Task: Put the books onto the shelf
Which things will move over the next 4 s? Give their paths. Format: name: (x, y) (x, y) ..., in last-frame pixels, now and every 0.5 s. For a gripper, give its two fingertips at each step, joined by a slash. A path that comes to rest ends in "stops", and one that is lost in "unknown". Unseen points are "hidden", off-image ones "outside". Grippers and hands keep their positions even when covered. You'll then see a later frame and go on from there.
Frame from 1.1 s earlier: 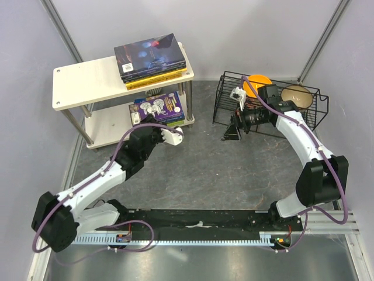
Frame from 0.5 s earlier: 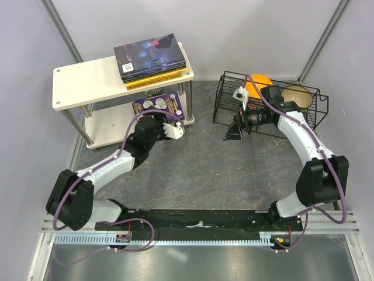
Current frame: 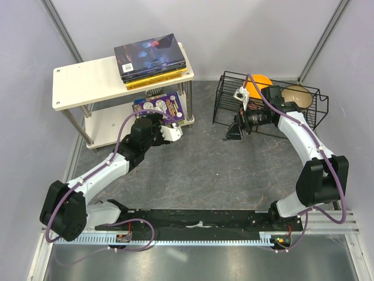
robot's left gripper: (152, 113)/(159, 130) (151, 115)/(160, 129) (155, 120)/(161, 131) (154, 116)/(158, 122) (154, 114)/(157, 120) (153, 113)/(160, 123) (151, 126)/(165, 144) (121, 111)/(141, 126) (112, 122)/(132, 134)
robot's right gripper: (223, 138)/(228, 129) (224, 137)/(229, 129) (225, 136)/(230, 128) (227, 135)/(232, 127) (227, 134)/(232, 127) (231, 135)/(237, 125) (251, 111)/(268, 99) (279, 78)/(305, 76) (283, 77)/(311, 77)

